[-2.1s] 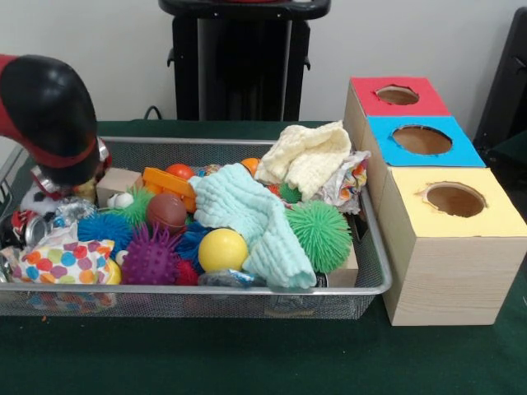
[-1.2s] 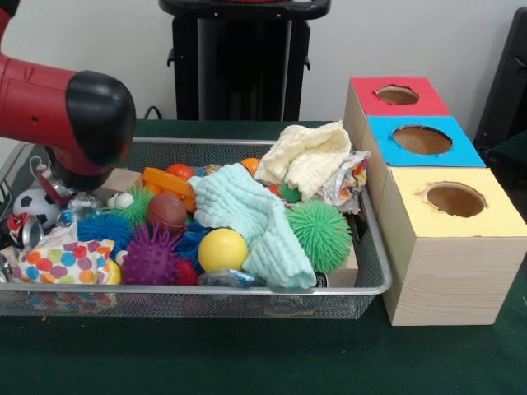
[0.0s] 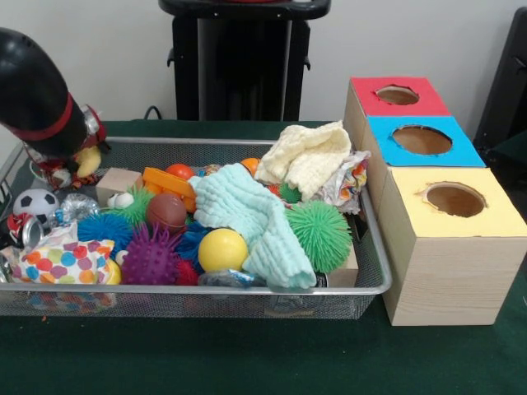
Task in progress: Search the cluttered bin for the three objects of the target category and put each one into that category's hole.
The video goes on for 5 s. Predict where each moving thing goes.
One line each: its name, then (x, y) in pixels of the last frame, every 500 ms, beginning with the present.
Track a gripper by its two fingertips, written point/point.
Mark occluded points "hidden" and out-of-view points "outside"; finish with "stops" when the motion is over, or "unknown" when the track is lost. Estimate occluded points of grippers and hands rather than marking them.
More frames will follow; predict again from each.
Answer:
yellow plush duck: (86, 160) (77, 188) (79, 190) (81, 192) hidden hidden (62, 197) (45, 178) (36, 162) (54, 156) (81, 153)
striped plush tiger: (69, 176) (63, 188) (63, 188) (63, 188) hidden hidden (54, 186) (56, 185) (56, 180) stops
small soccer ball: (36, 210) (35, 211) (34, 212) (34, 213) (33, 215) (31, 215) (27, 211) (18, 204) (49, 201) (57, 200) (57, 200)
gripper: (99, 162)/(76, 175) (89, 198)/(65, 210) (87, 199)/(64, 211) (82, 199)/(60, 212) (78, 200)/(56, 213) (57, 210)/(54, 212) (60, 213)/(56, 214) (51, 195)/(46, 196) (39, 181)/(34, 182) (58, 179)/(52, 181) (91, 175)/(86, 177)

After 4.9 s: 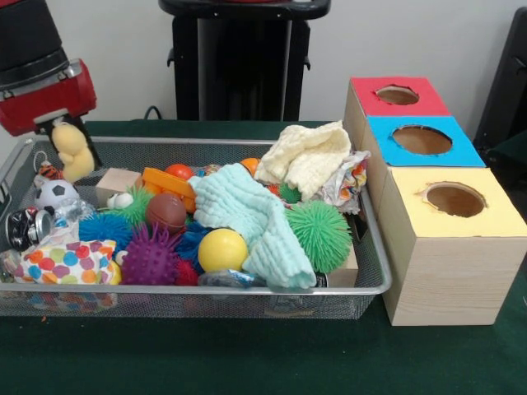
yellow plush duck: (73, 153) (114, 162) (158, 166) (210, 140) (256, 114) (289, 108) (315, 92) (337, 64) (328, 66) (307, 107) (328, 98)
gripper: (83, 175)/(77, 177) (127, 175)/(122, 177) (162, 185)/(158, 187) (219, 153)/(215, 156) (265, 121)/(261, 124) (303, 115)/(299, 117) (320, 111)/(316, 113) (344, 76)/(340, 78) (336, 78)/(332, 80) (313, 121)/(310, 122) (336, 109)/(332, 110)

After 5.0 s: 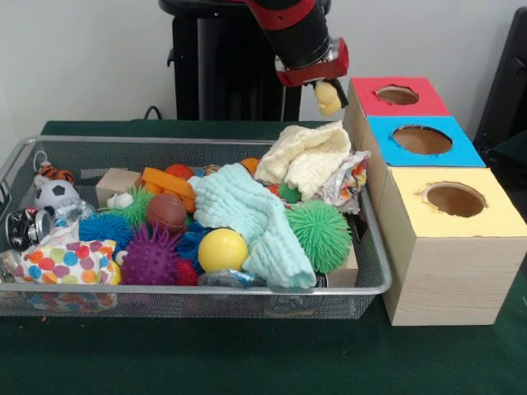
yellow plush duck: (328, 98) (333, 95) (330, 90) (334, 76) (342, 62) (345, 63) (357, 75) (369, 93) (375, 98) stops
gripper: (335, 110)/(331, 111) (337, 108)/(334, 108) (333, 104)/(329, 105) (336, 91)/(332, 92) (345, 75)/(341, 76) (349, 77)/(345, 77) (364, 90)/(360, 90) (376, 111)/(371, 111) (382, 113)/(378, 114) stops

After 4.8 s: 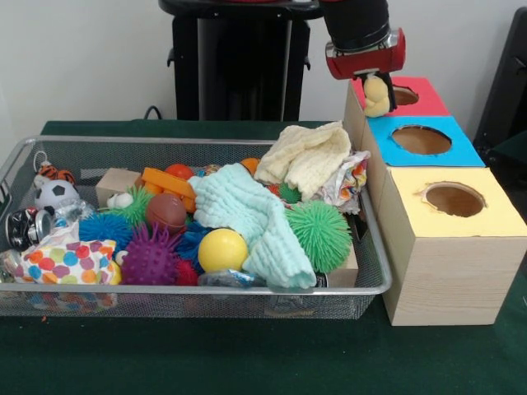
yellow plush duck: (376, 97) (377, 95) (376, 94) (374, 87) (366, 76) (371, 35) (373, 39) (368, 59) (380, 65) (396, 63) (402, 61)
gripper: (382, 113)/(378, 113) (382, 112)/(377, 112) (381, 111)/(376, 111) (379, 109)/(375, 110) (370, 91)/(366, 91) (374, 50)/(370, 50) (378, 55)/(374, 55) (371, 77)/(367, 78) (386, 80)/(382, 81) (405, 73)/(401, 74) (408, 75)/(404, 76)

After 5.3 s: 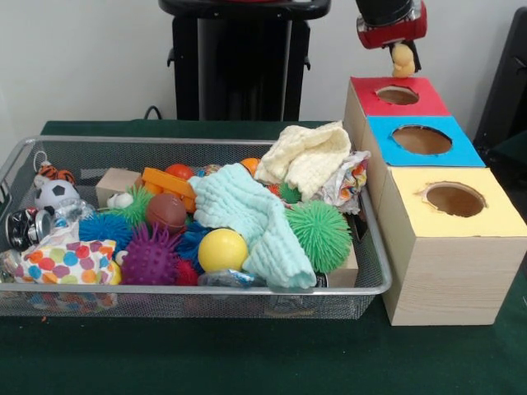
yellow plush duck: (403, 61) (402, 60) (400, 59) (397, 59) (396, 61) (401, 69) (409, 74) (412, 81) (404, 88) (399, 91) (397, 91)
gripper: (409, 74)/(405, 75) (408, 74)/(404, 75) (406, 72)/(402, 73) (400, 73)/(396, 74) (401, 75)/(397, 76) (408, 84)/(404, 85) (411, 85)/(407, 86) (429, 81)/(405, 86) (423, 82)/(398, 87) (405, 81)/(380, 84) (384, 68)/(359, 70)

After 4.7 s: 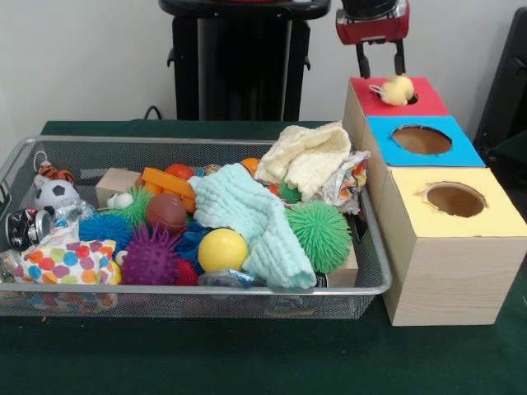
gripper: (393, 76)/(368, 79) (377, 60)/(352, 63) (353, 49)/(327, 52) (309, 65)/(280, 67) (247, 89)/(217, 89) (175, 116)/(146, 114) (127, 142)/(99, 140) (97, 172)/(70, 171) (77, 190)/(50, 190) (70, 195)/(43, 195) (64, 198)/(37, 198)

